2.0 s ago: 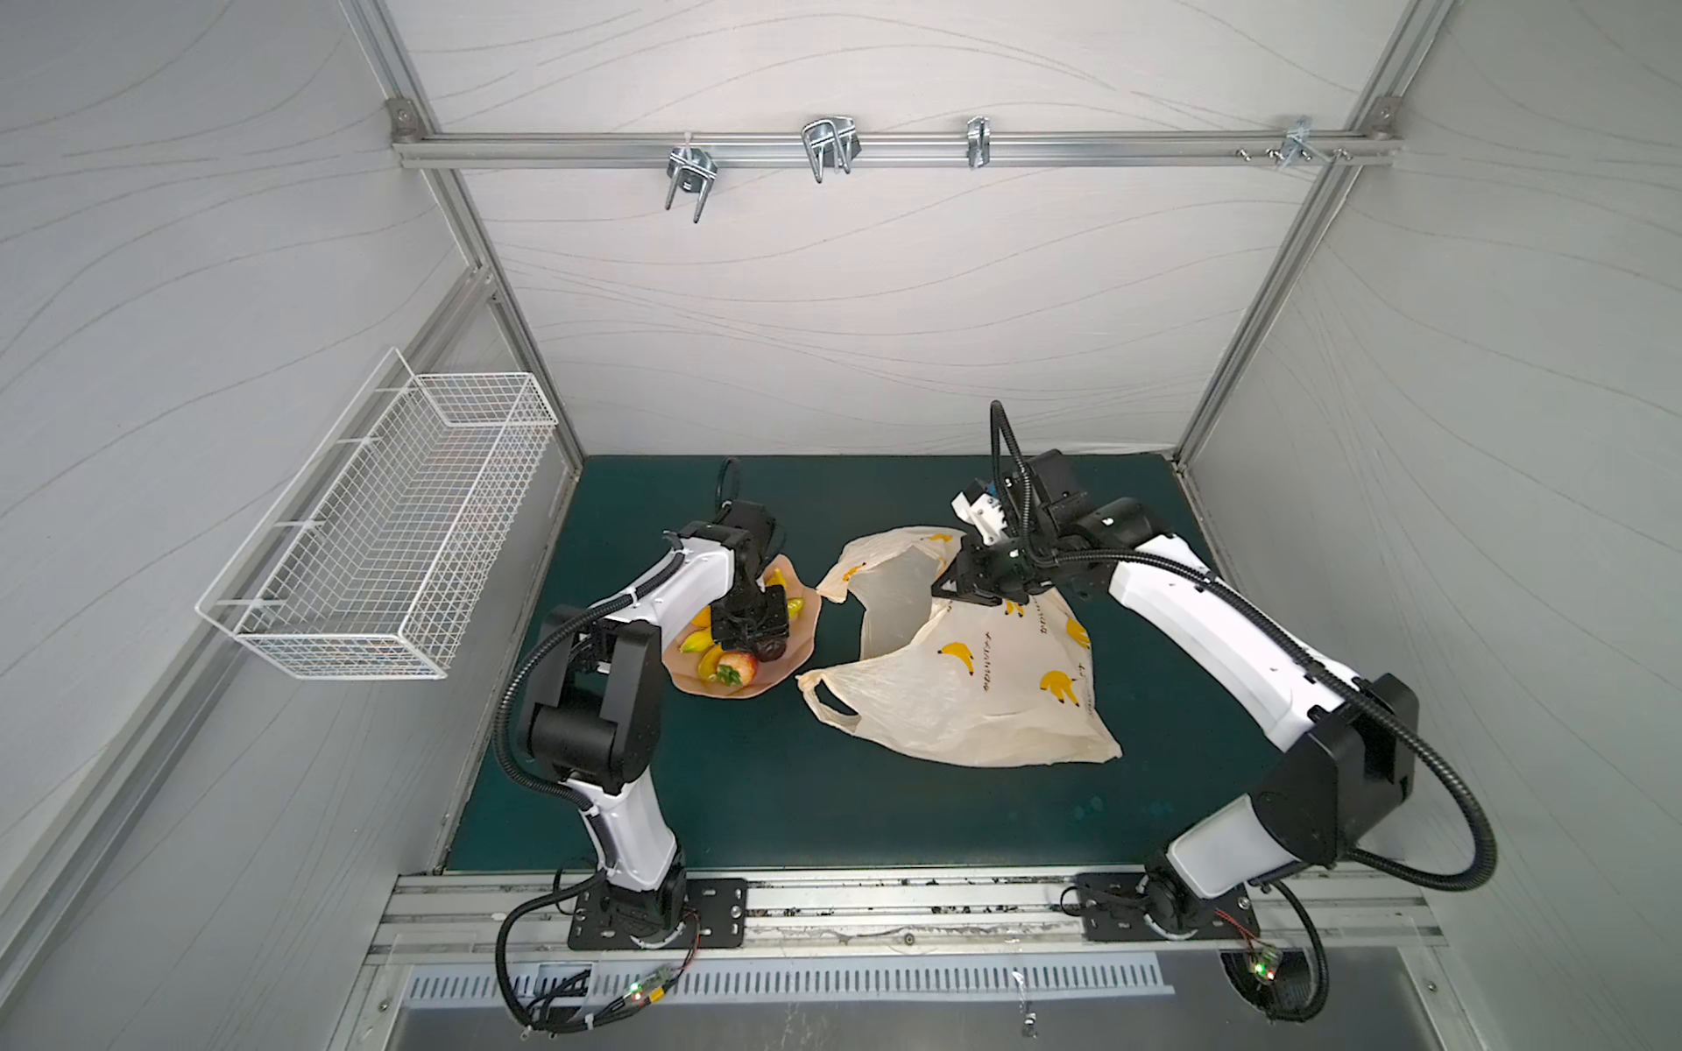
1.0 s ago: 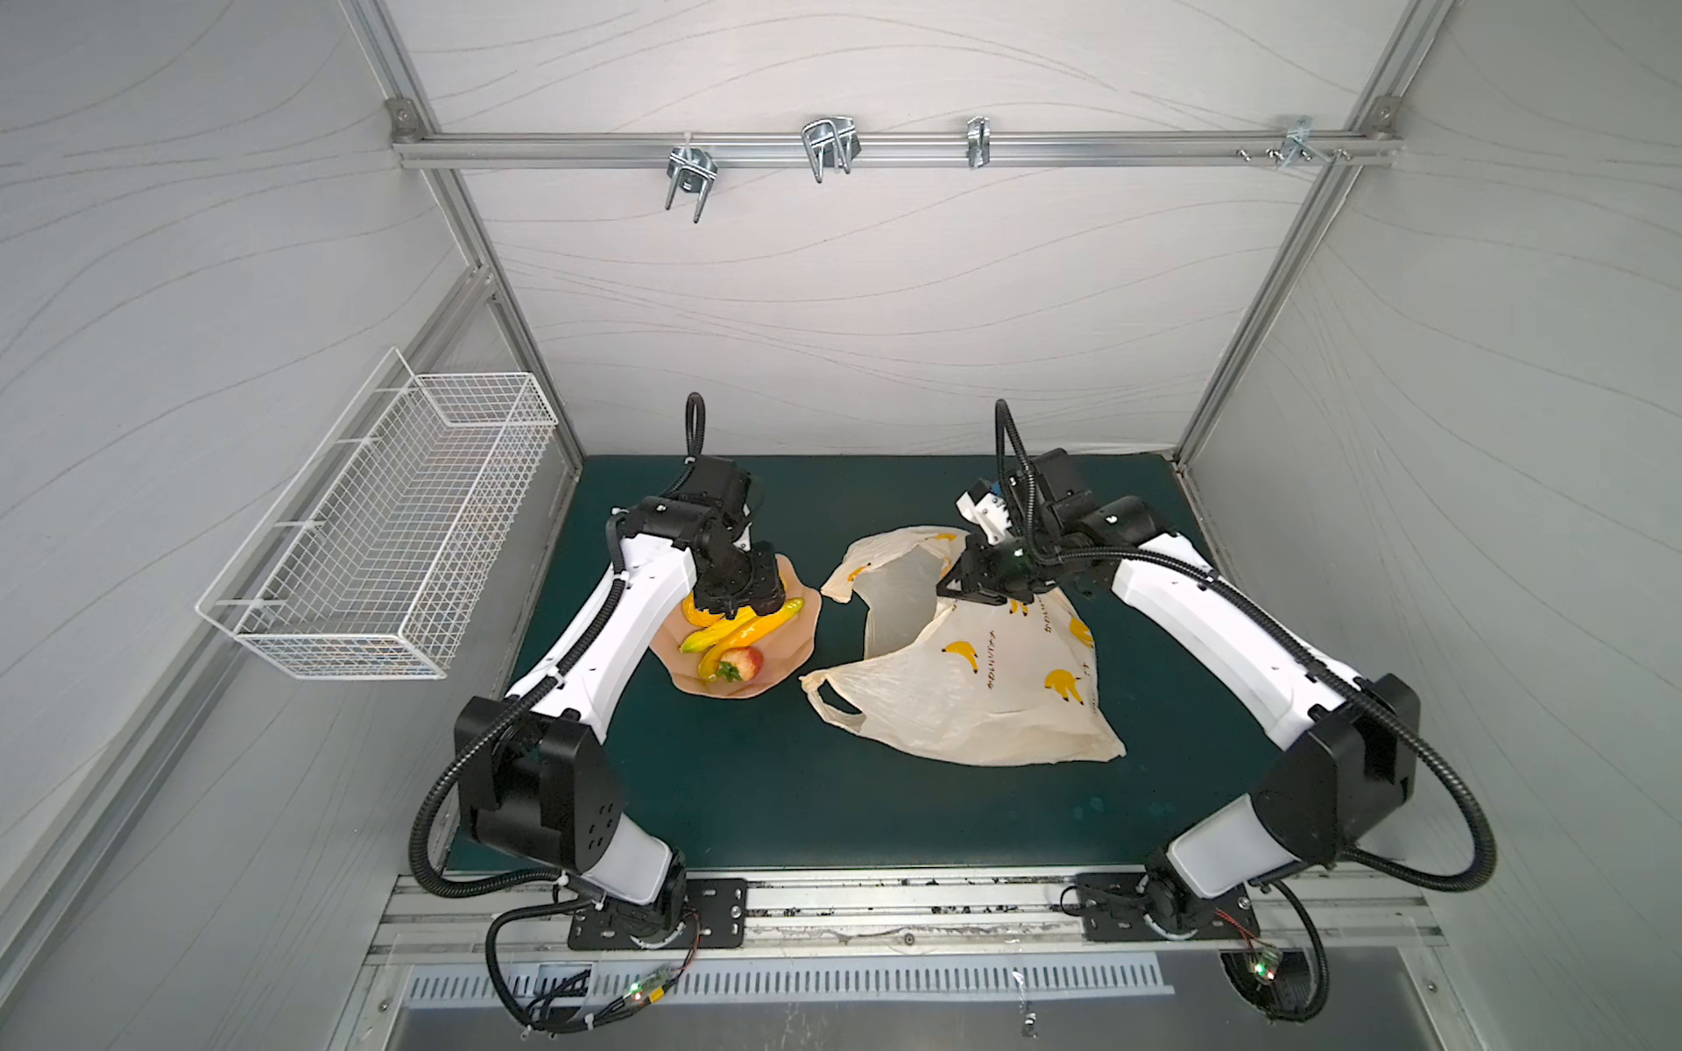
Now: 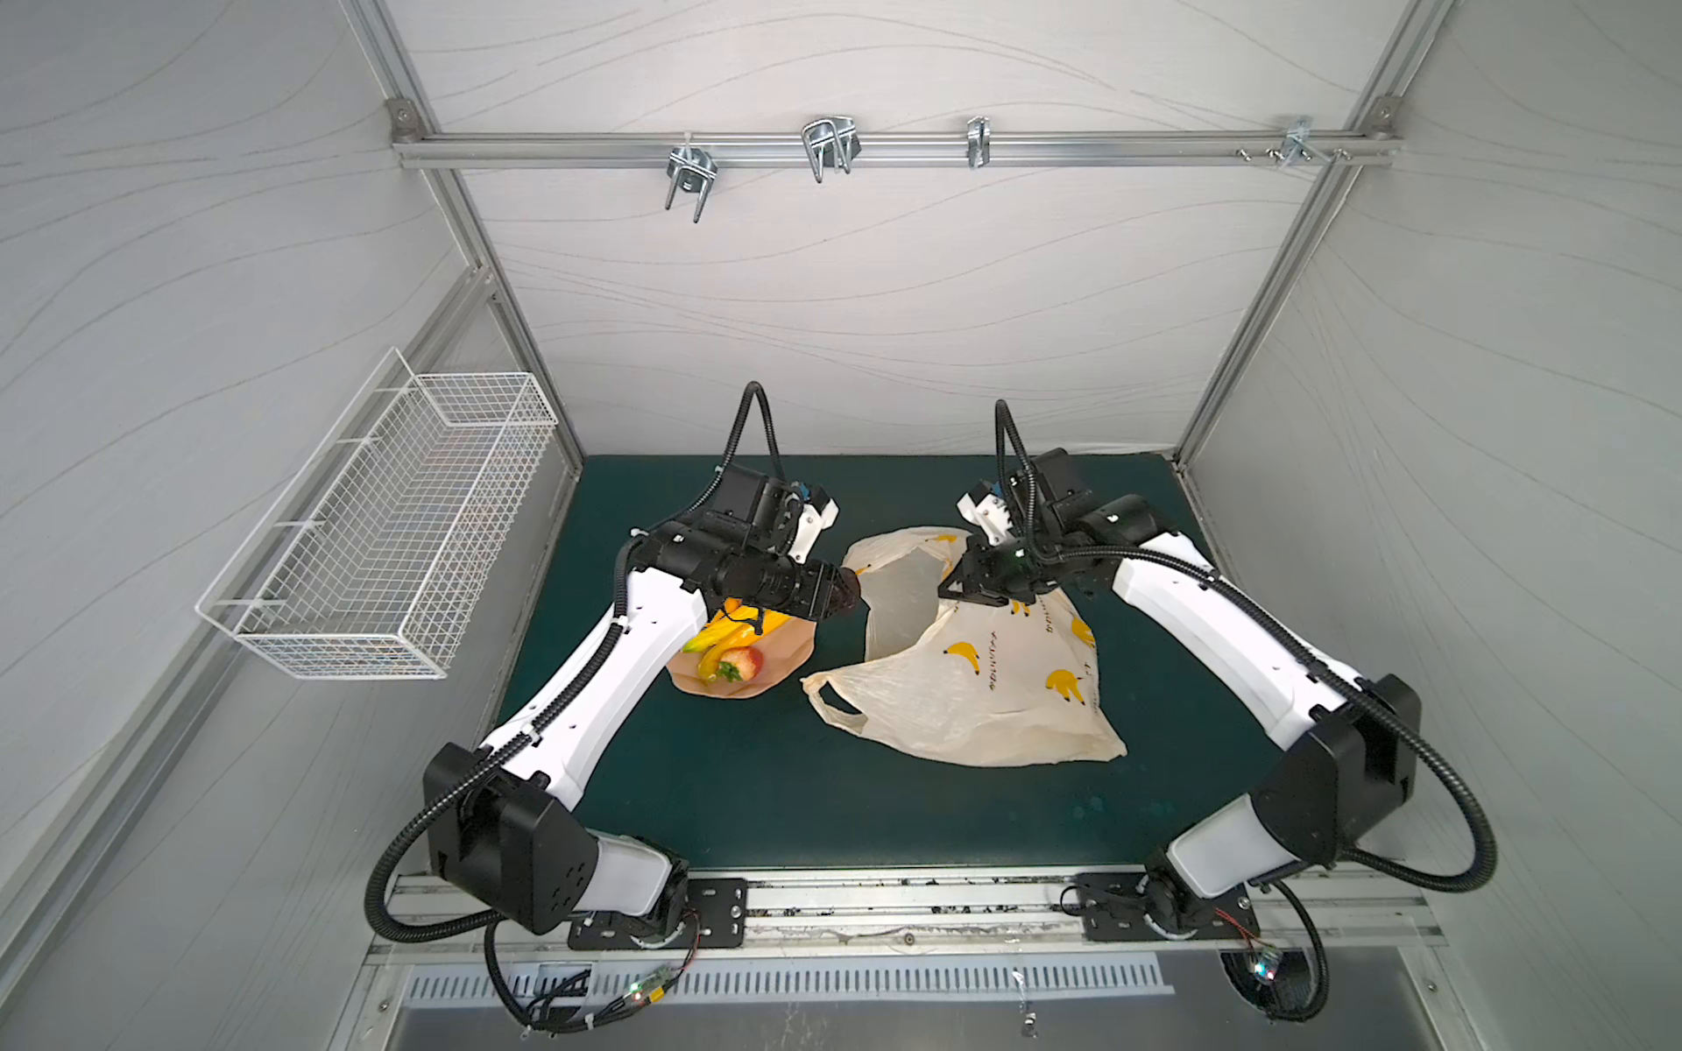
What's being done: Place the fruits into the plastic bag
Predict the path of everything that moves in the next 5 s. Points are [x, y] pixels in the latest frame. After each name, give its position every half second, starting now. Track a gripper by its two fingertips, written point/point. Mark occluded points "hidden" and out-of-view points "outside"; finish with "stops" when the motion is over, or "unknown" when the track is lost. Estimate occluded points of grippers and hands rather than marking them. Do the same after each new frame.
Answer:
dark purple fruit: [844, 586] [876, 649] [893, 670] hidden hidden hidden hidden hidden hidden hidden hidden
left gripper: [841, 602]/[851, 573] [872, 665]/[891, 641] [891, 681]/[912, 658] [907, 663]/[928, 642] [908, 644]/[931, 626] [910, 646]/[935, 625] [899, 643]/[929, 611] [881, 628]/[906, 601] [845, 617]/[861, 585] [788, 611]/[804, 575] [742, 614]/[768, 577]

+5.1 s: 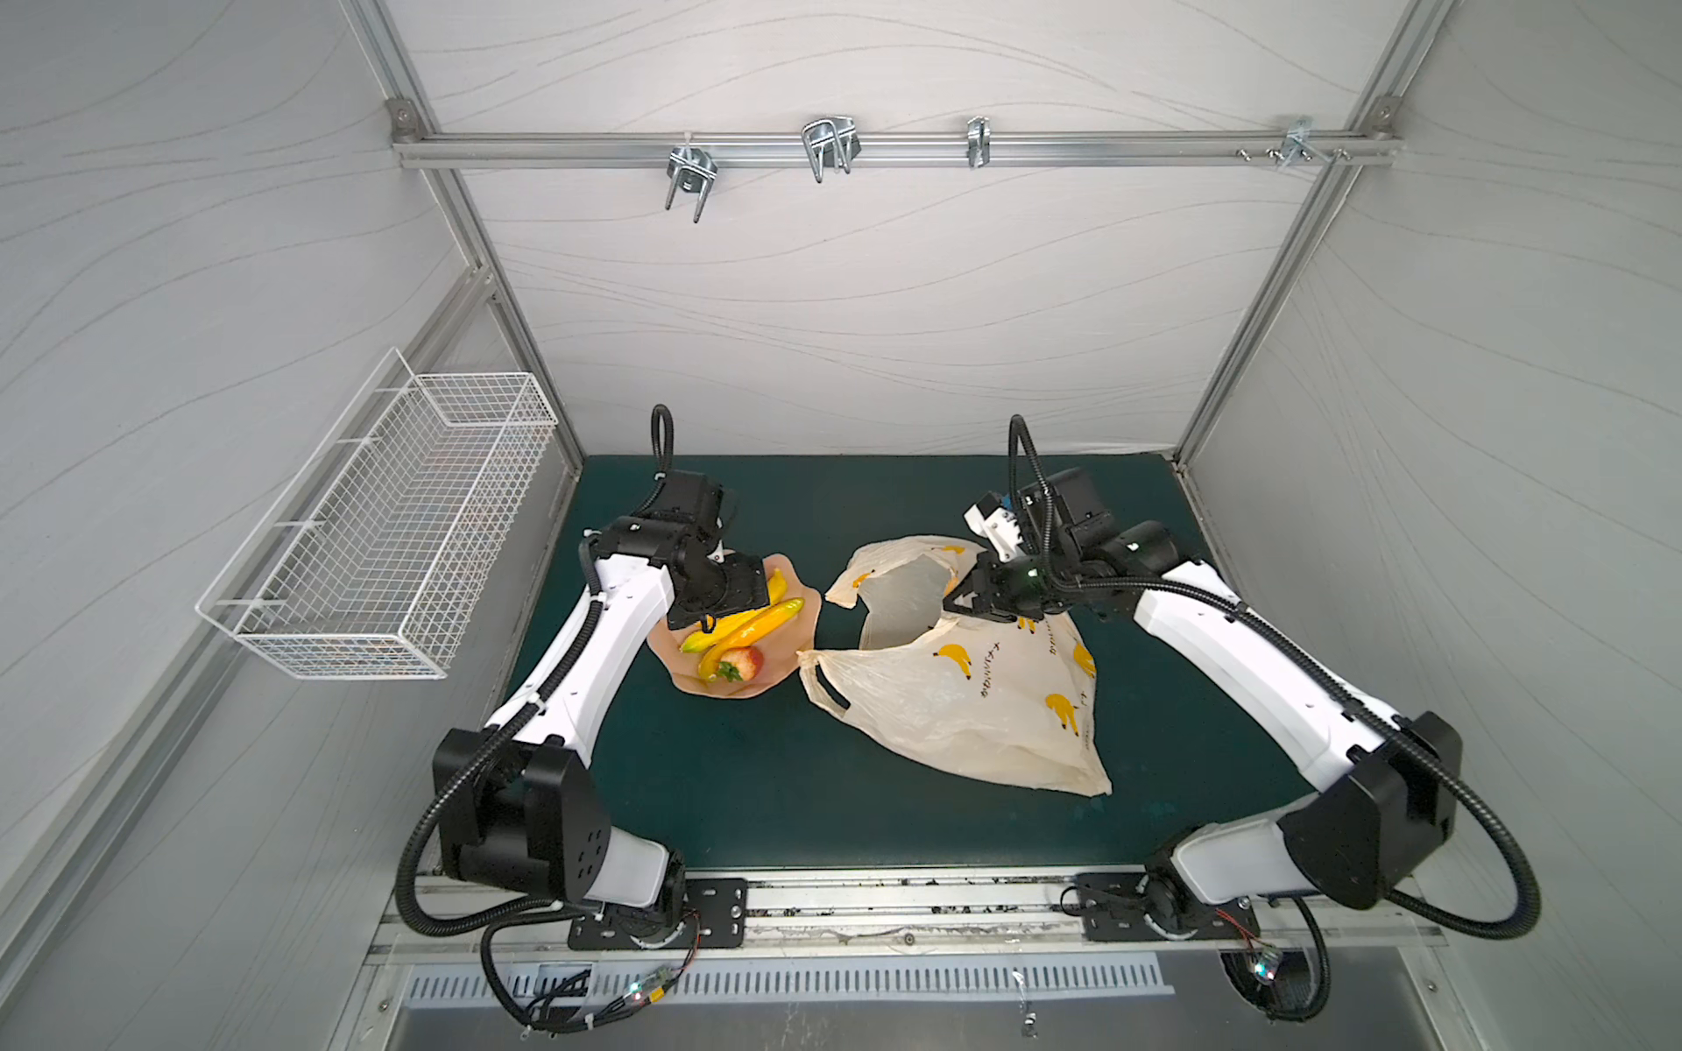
left gripper: [736, 615]/[765, 578] [723, 591]/[762, 565] [725, 583]/[765, 562] [727, 580]/[758, 566] [727, 577]/[753, 566] [722, 569]/[747, 558] [720, 569]/[748, 556] [720, 585]/[760, 566] stops

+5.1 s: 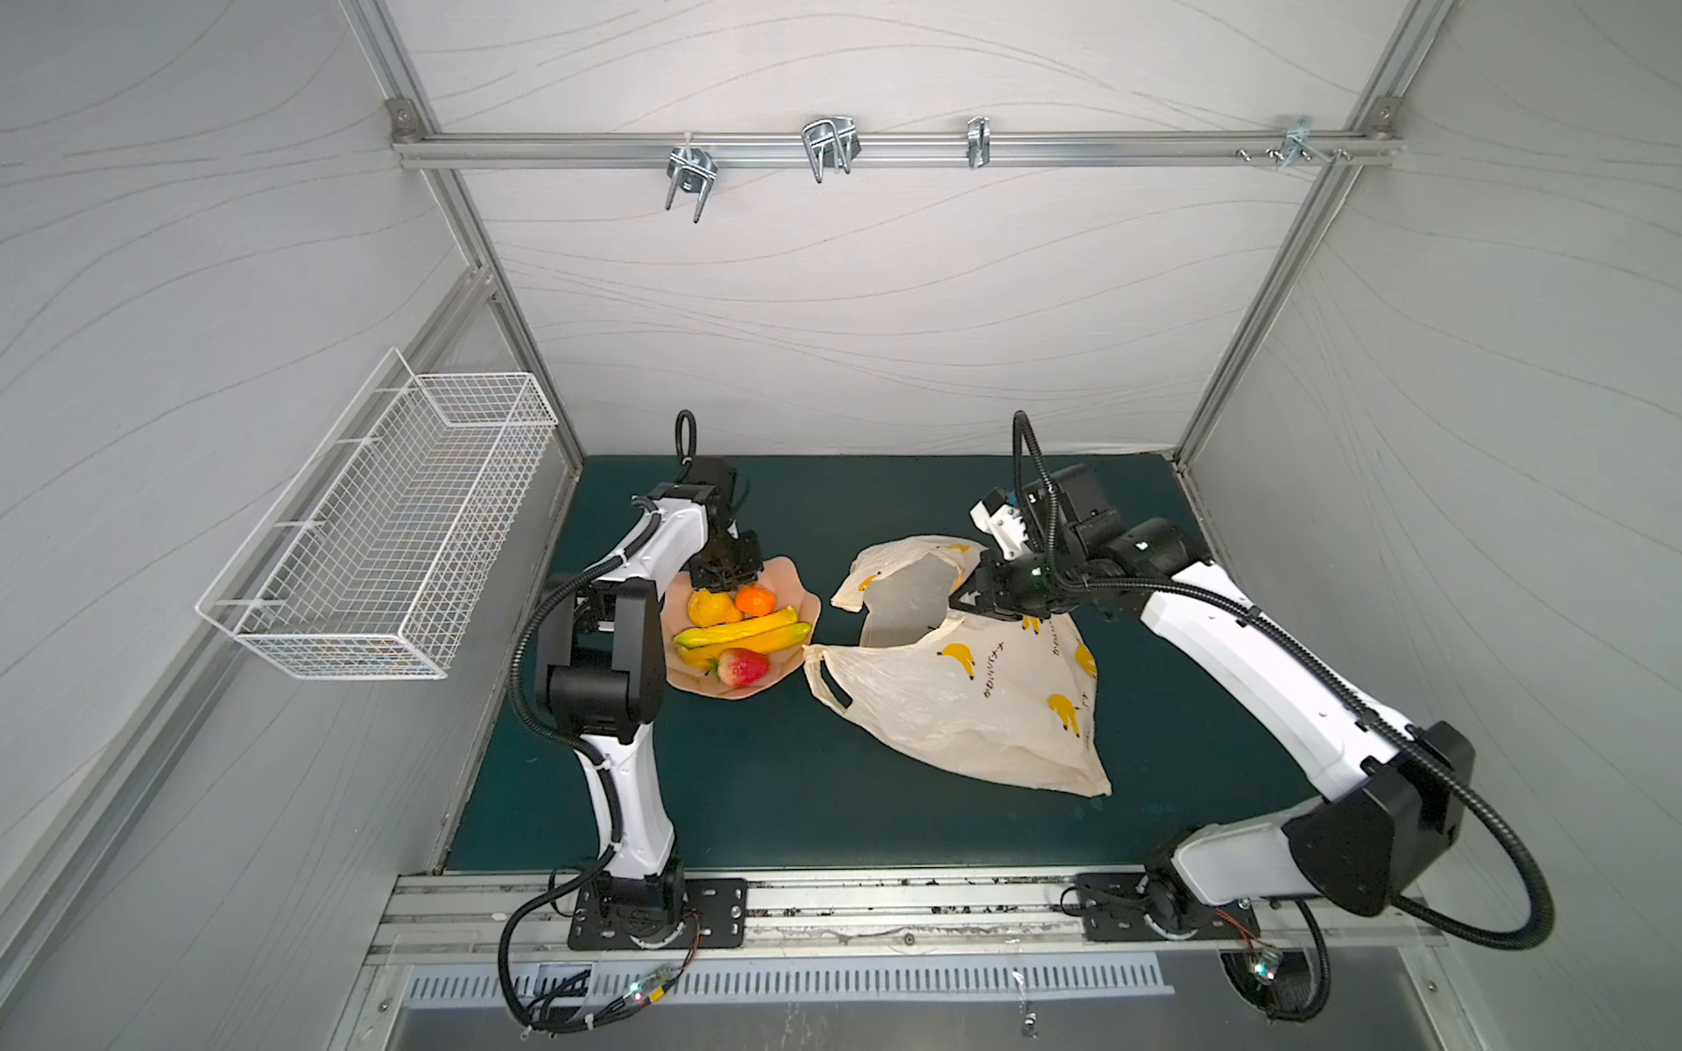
orange: [754, 602] [752, 602] [757, 605] [754, 606] [757, 573] [779, 528] [822, 548] [866, 593] [894, 648] hidden hidden
left gripper: [733, 586]/[762, 573] [725, 589]/[773, 568] [736, 602]/[787, 587] [736, 606]/[780, 596] [742, 580]/[777, 563] [771, 546]/[789, 518] [816, 567]/[828, 535] [859, 611]/[874, 580] [884, 666]/[904, 637] [900, 677]/[921, 650] [910, 669]/[932, 643]

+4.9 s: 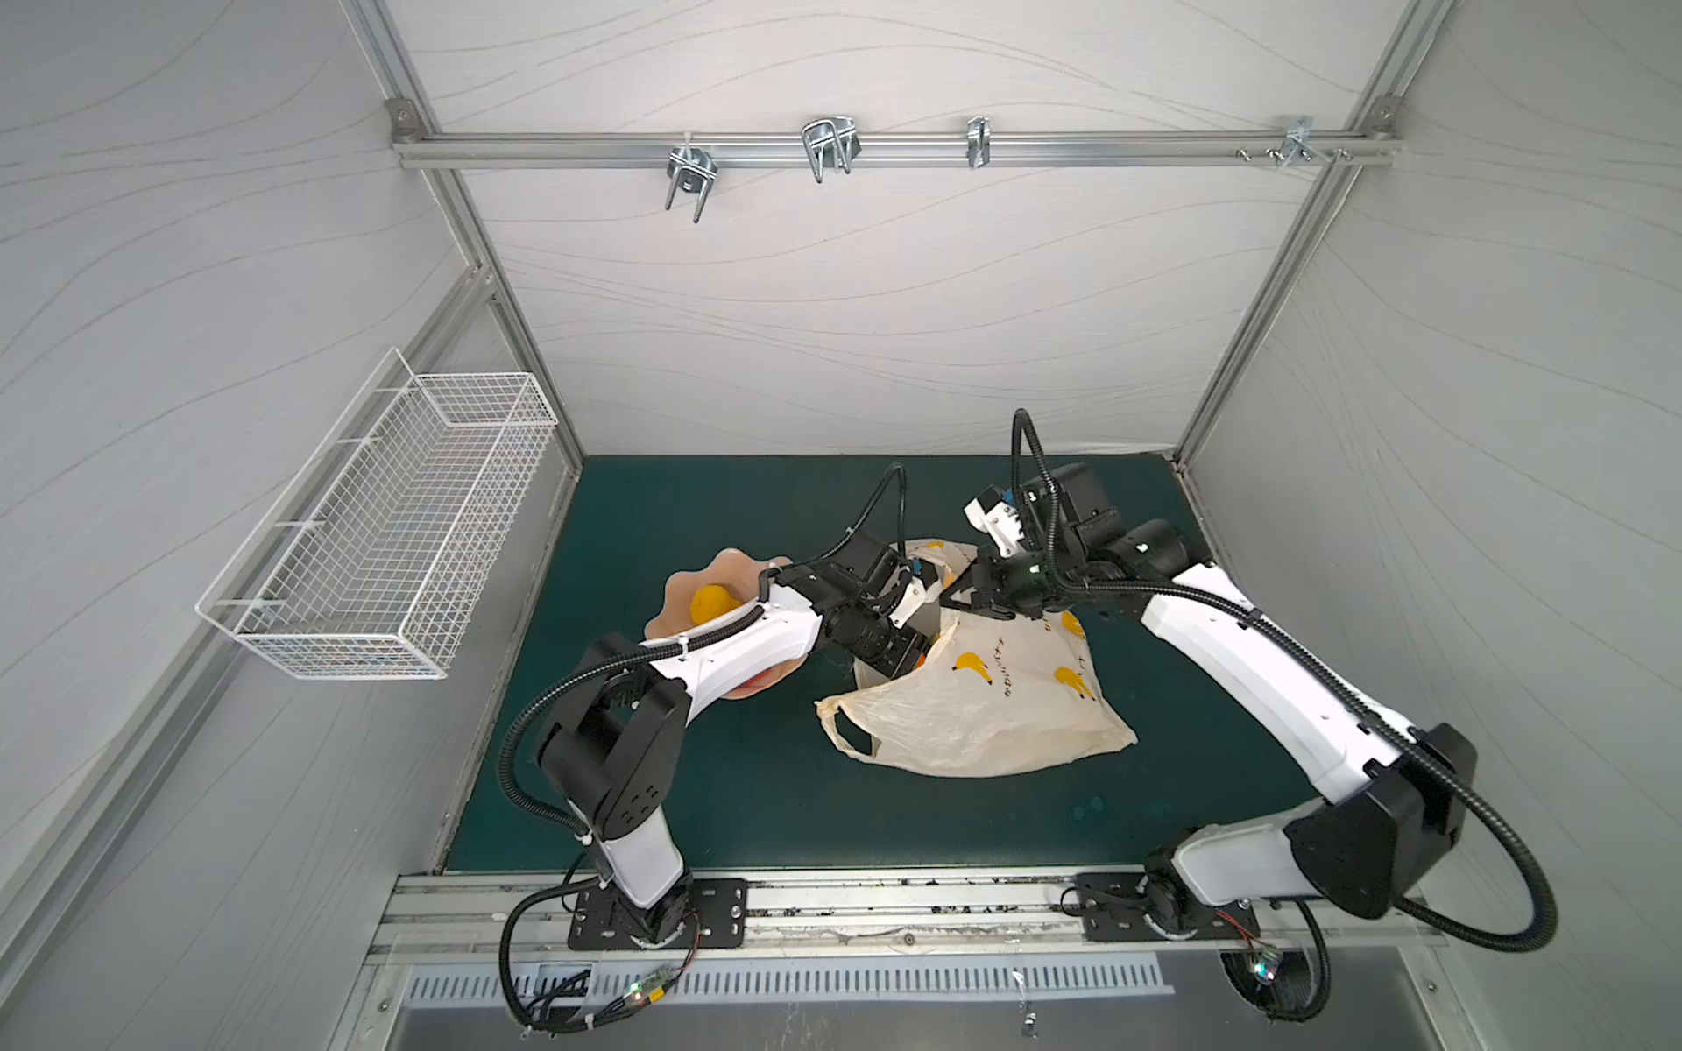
left gripper: [909, 673]/[930, 646] [915, 657]/[938, 631] [912, 649]/[941, 617] [910, 642]/[938, 608] [904, 628]/[922, 598] [848, 626]/[862, 591] [762, 620]/[783, 584] [717, 618]/[752, 585] [699, 615]/[742, 584] stops

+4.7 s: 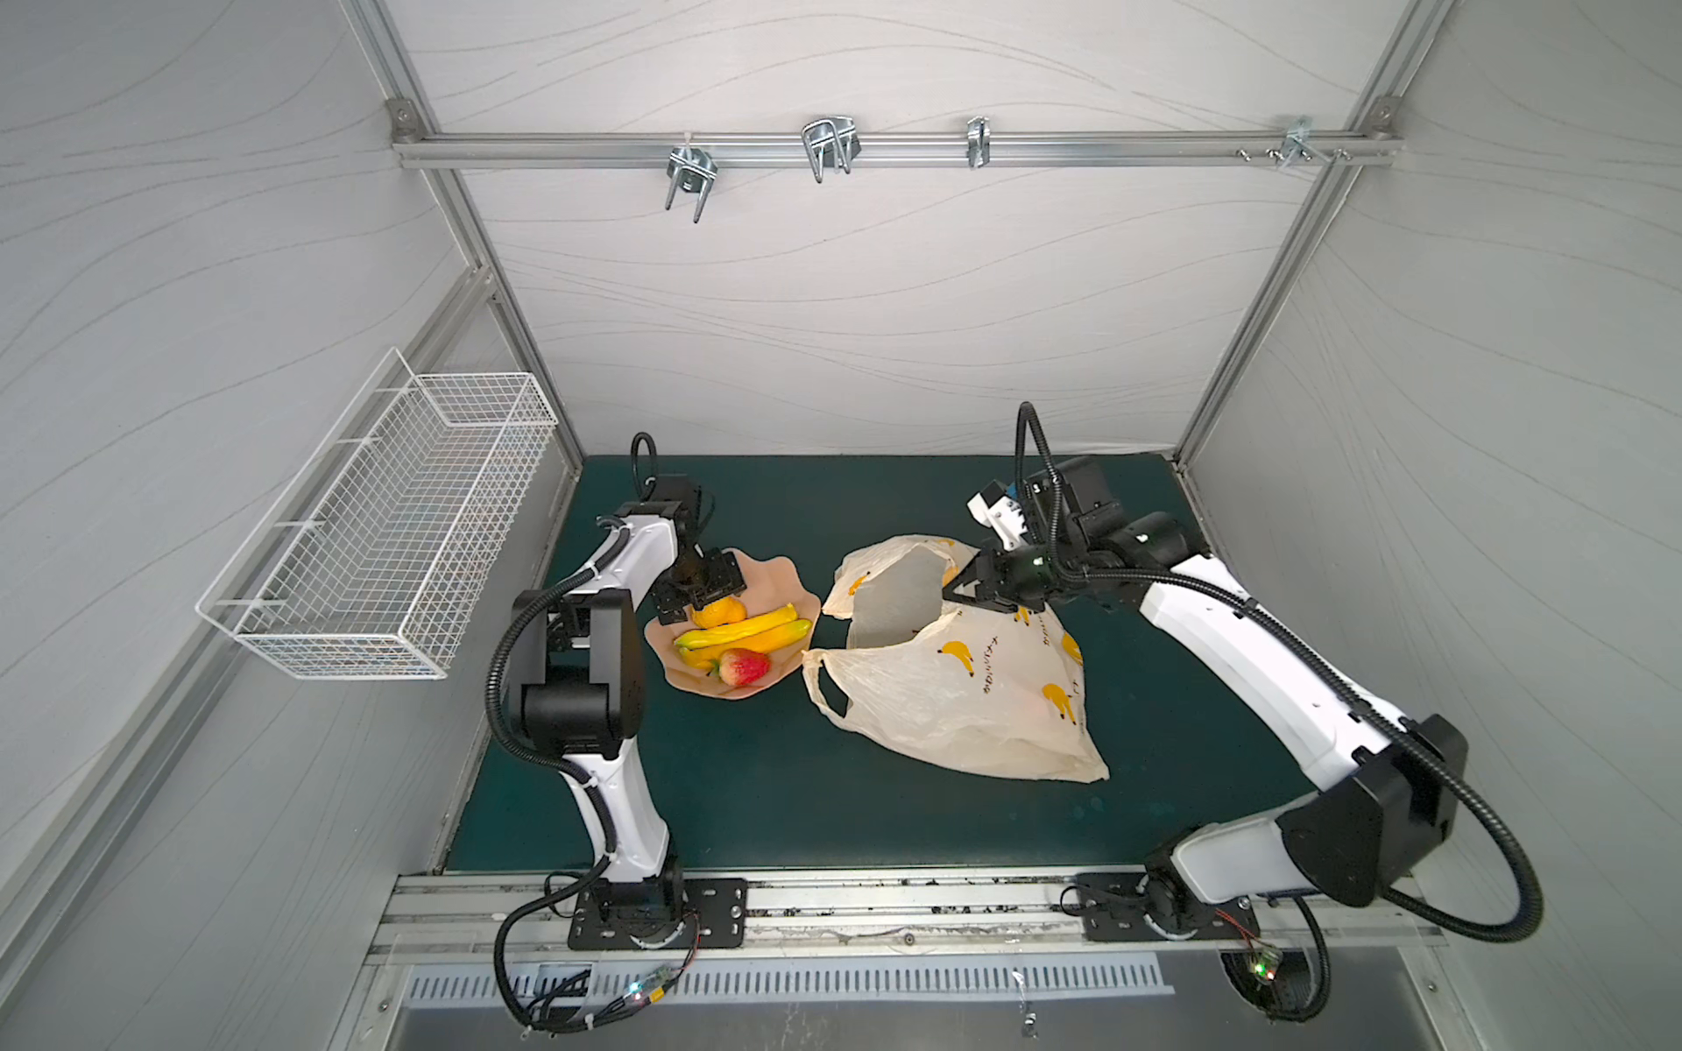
yellow pear: [720, 612] [720, 612] [722, 606] [723, 588] [730, 559] [744, 529] [806, 544] [858, 592] [881, 631] [899, 667] hidden
left gripper: [699, 617]/[741, 591] [701, 617]/[735, 591] [702, 613]/[733, 587] [703, 598]/[732, 571] [710, 572]/[733, 544] [723, 544]/[740, 515] [787, 560]/[798, 529] [842, 608]/[855, 576] [866, 647]/[883, 616] [886, 683]/[907, 654] [899, 662]/[922, 636]

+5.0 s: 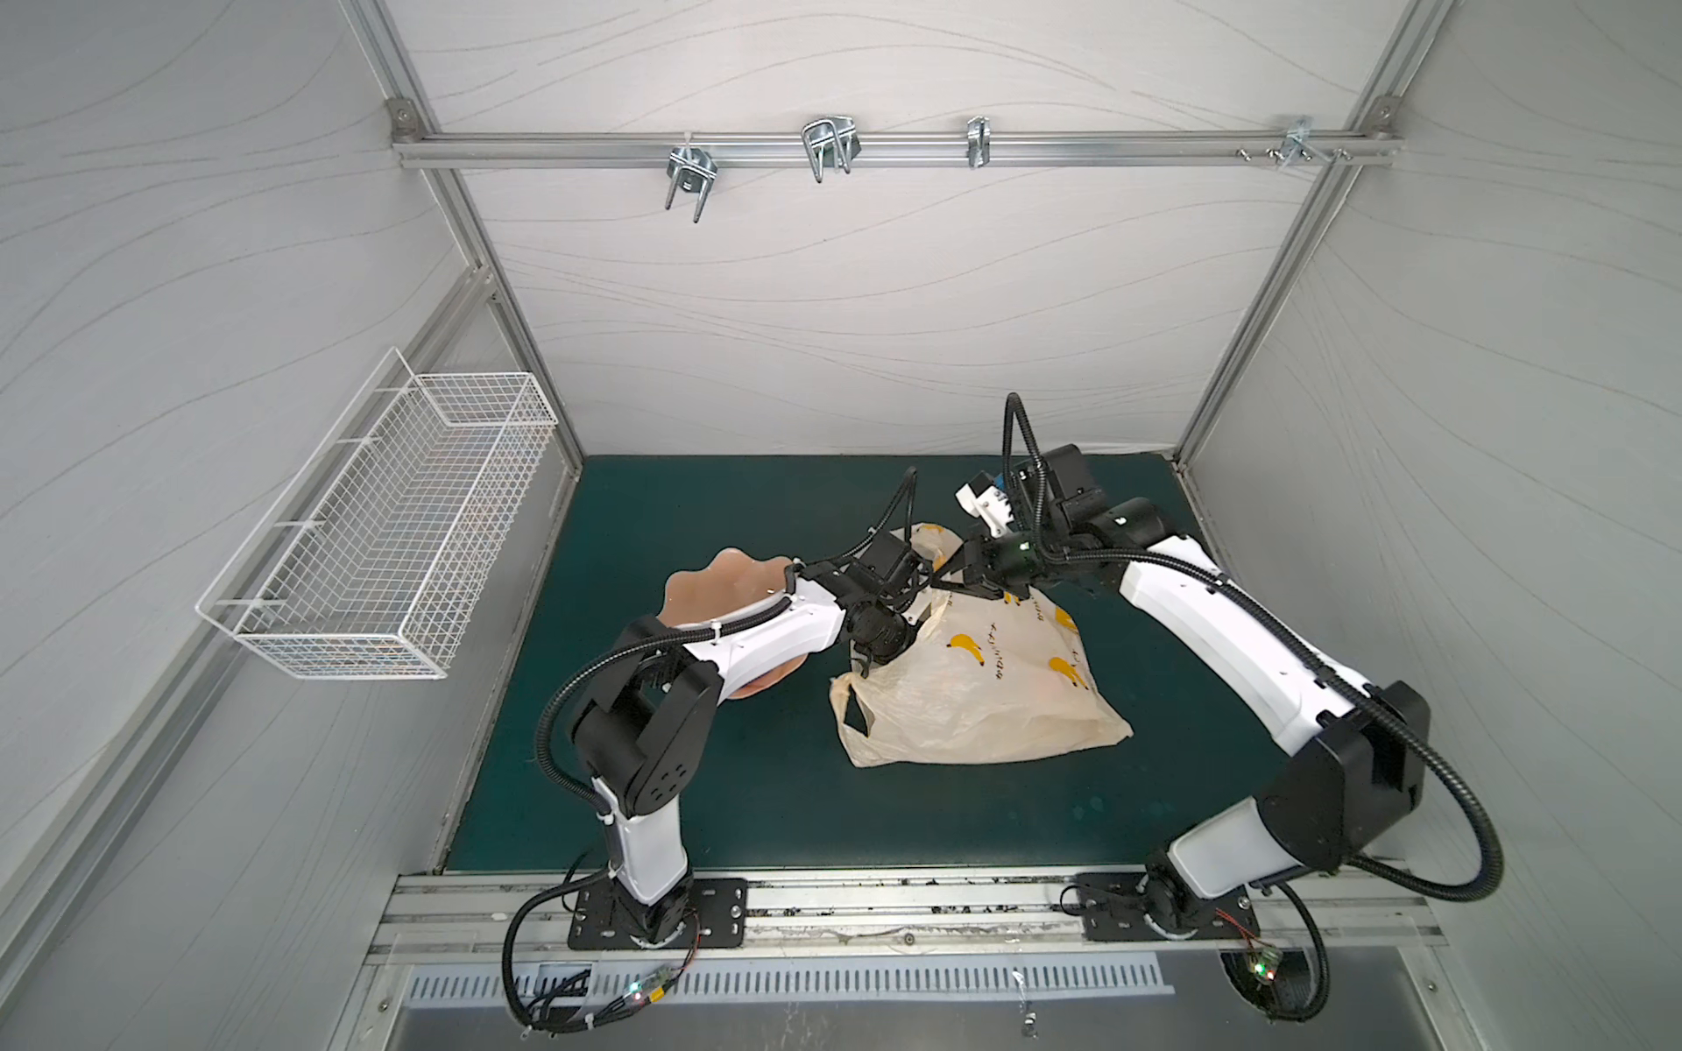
left gripper: [899, 662]/[922, 636] [907, 652]/[930, 625] [904, 646]/[938, 612] [907, 633]/[932, 599] [894, 619]/[909, 585] [839, 610]/[851, 574] [780, 617]/[798, 584] [755, 628]/[784, 606] [748, 630]/[781, 614] stops

